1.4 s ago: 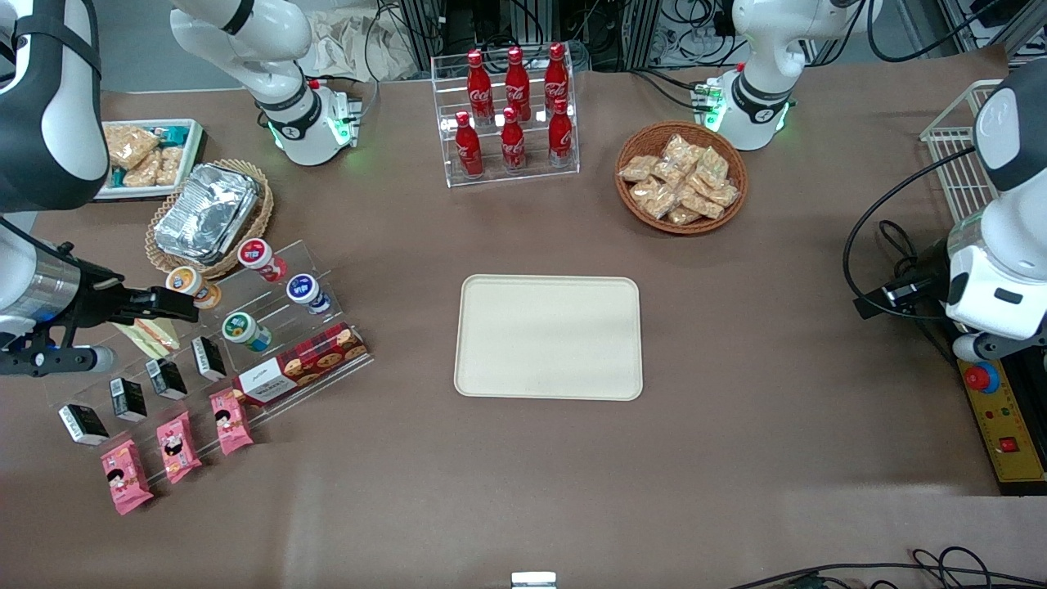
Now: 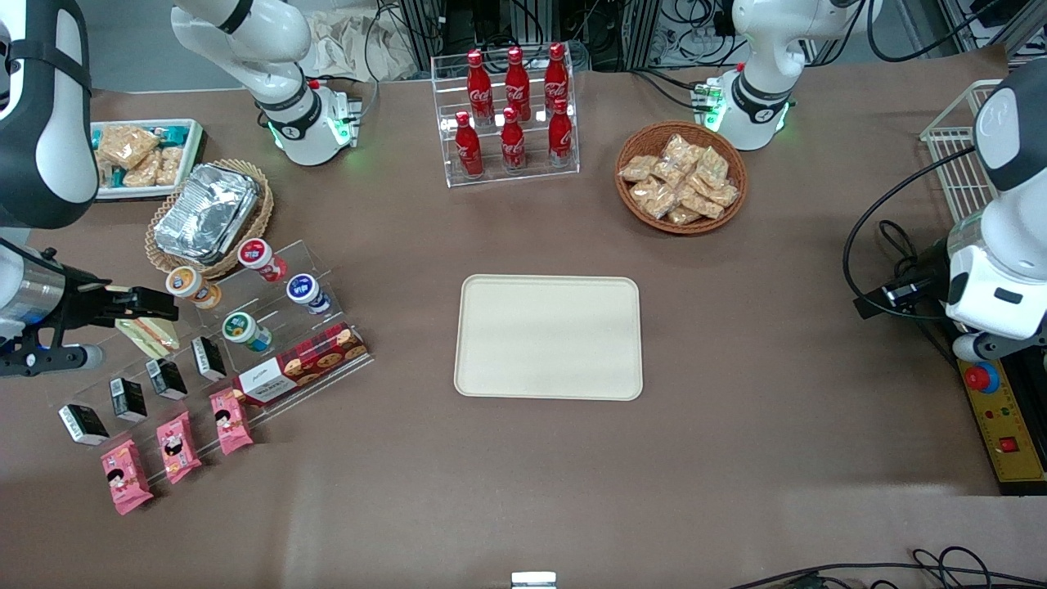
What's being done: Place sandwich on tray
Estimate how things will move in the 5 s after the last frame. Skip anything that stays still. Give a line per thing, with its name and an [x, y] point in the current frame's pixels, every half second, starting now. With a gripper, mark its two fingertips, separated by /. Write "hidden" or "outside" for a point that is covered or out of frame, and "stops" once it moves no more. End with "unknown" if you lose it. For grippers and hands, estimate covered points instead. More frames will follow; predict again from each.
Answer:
wrapped triangular sandwich: [141, 321] [141, 321] [141, 321] [141, 321] [141, 321] [141, 321] [115, 326] [125, 345] [233, 356] [356, 364] [478, 372]
left gripper: [177, 314]/[173, 301] [148, 307]/[143, 292] [120, 301]/[113, 284] [112, 300]/[109, 282] [120, 303]/[126, 287] [126, 307]/[136, 296] [96, 310]/[108, 302] [97, 329]/[111, 317] [205, 344]/[218, 331] [329, 357]/[341, 345] [453, 371]/[464, 360]

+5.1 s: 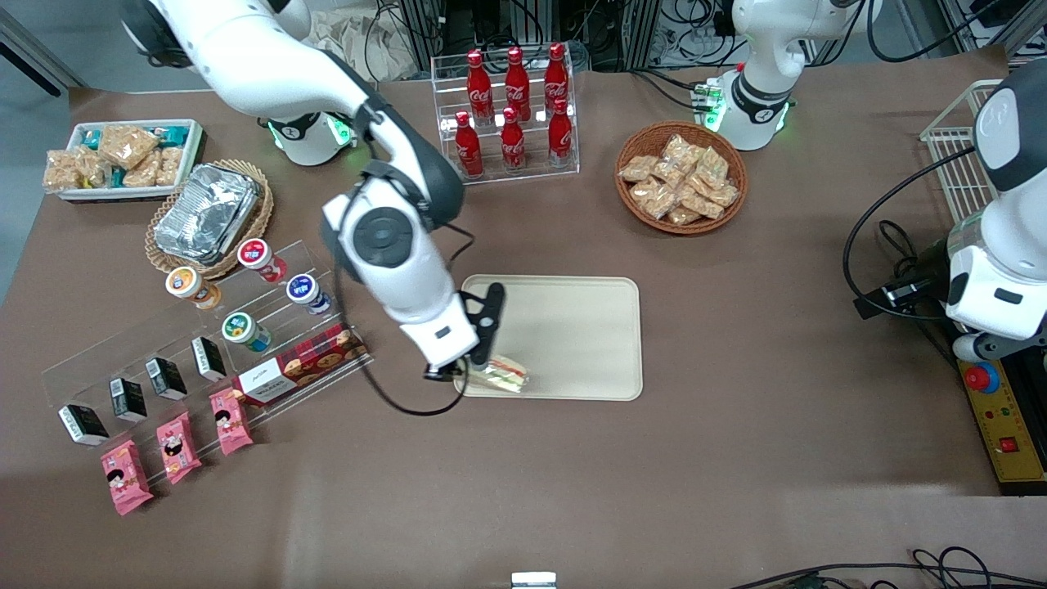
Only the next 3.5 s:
wrapped triangular sandwich: [496, 373] [532, 358] [523, 381] stops
left gripper: [471, 373]/[481, 362] [509, 358]/[517, 349] [504, 381]/[510, 371] [509, 377]/[515, 367] [498, 385]/[507, 371] [441, 383]/[449, 365] [339, 368]/[340, 348] [267, 357]/[262, 335]

